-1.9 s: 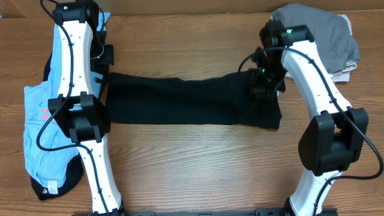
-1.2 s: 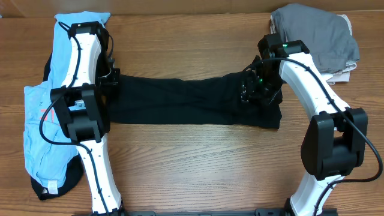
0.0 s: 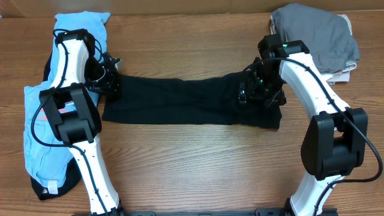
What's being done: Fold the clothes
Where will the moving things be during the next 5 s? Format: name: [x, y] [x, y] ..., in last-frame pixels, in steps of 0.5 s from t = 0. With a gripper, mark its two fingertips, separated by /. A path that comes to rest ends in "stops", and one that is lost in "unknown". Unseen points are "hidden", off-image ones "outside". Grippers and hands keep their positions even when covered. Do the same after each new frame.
black garment: [196, 101] [196, 101] [196, 101] [191, 98] [189, 99] [187, 99] [205, 100] [217, 100] [214, 99] stops
robot's left gripper: [113, 95]/[121, 96] [105, 95]/[126, 96] [114, 97]/[124, 98] [114, 90]/[114, 90] [113, 86]/[113, 86] [108, 87]/[108, 87] [156, 83]/[157, 83] [195, 82]/[209, 88] [177, 84]/[202, 92] [148, 62]/[176, 70] [133, 51]/[162, 57]
robot's right gripper: [239, 105]/[265, 106] [239, 105]/[265, 106] [238, 104]/[265, 105] [243, 97]/[244, 97] [239, 112]/[239, 112] [255, 111]/[255, 111] [255, 112]/[255, 112] [254, 112]/[255, 113] [261, 97]/[276, 104] [256, 109]/[271, 115] [257, 112]/[258, 112]

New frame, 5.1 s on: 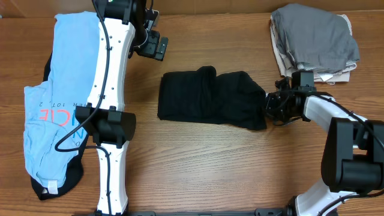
black garment: [211, 99] [250, 98] [229, 99] [215, 103] [213, 104] [213, 98] [211, 100] [212, 101] [213, 101] [221, 99] [245, 91]
robot's left gripper: [132, 51]/[161, 56] [119, 51]/[149, 54] [120, 50]/[149, 54] [120, 49]/[149, 52] [120, 43]/[150, 47] [120, 41]/[150, 45] stops
robot's right gripper: [258, 112]/[258, 112] [292, 94]/[292, 94] [237, 82]/[237, 82] [197, 104]/[197, 104] [174, 116]/[187, 111] [200, 76]/[215, 74] [187, 87]/[200, 85] [186, 88]/[205, 84] [216, 93]/[216, 93] [225, 105]/[226, 105] [252, 93]/[266, 96]

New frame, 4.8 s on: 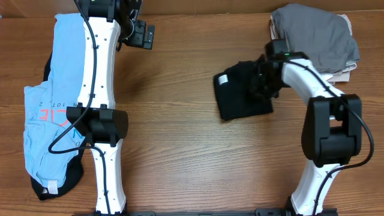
black garment: [243, 91] [247, 91] [249, 91] [249, 91] [253, 86] [285, 61] [334, 31] [349, 24] [332, 27] [315, 30] [309, 29]
robot's left gripper: [121, 40]/[150, 43] [119, 37]/[149, 39] [101, 39]/[131, 38] [99, 40]/[130, 38] [99, 40]/[130, 38] [99, 39]/[130, 37] [99, 35]/[129, 32] [100, 34]/[130, 30] stops
robot's right gripper: [249, 96]/[254, 97] [227, 82]/[248, 79] [224, 95]/[248, 89] [229, 98]/[242, 96] [240, 99]/[241, 99] [287, 45]/[288, 45] outside [358, 9]/[360, 9] [326, 10]/[327, 10] [290, 27]/[318, 14] outside

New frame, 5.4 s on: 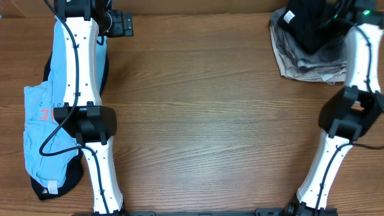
robot's right gripper: [313, 21]/[326, 22] [298, 35]/[315, 39] [312, 11]/[328, 14] outside [276, 19]/[298, 20] [300, 7]/[325, 11] outside [309, 12]/[346, 14] [308, 12]/[346, 14] outside [282, 52]/[322, 43]

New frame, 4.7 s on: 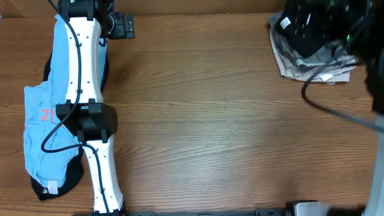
robot's left gripper: [103, 36]/[131, 33] [103, 36]/[132, 33] [103, 36]/[132, 33] [103, 36]/[132, 33] [103, 36]/[131, 33] [103, 36]/[132, 33] [103, 36]/[132, 33] [111, 36]/[141, 34] [93, 76]/[130, 74] [93, 87]/[128, 88] [100, 115]/[134, 119]
robot's right gripper: [289, 10]/[333, 0] [278, 85]/[315, 77] [278, 115]/[310, 113] [278, 118]/[310, 116] [272, 123]/[302, 121] stops

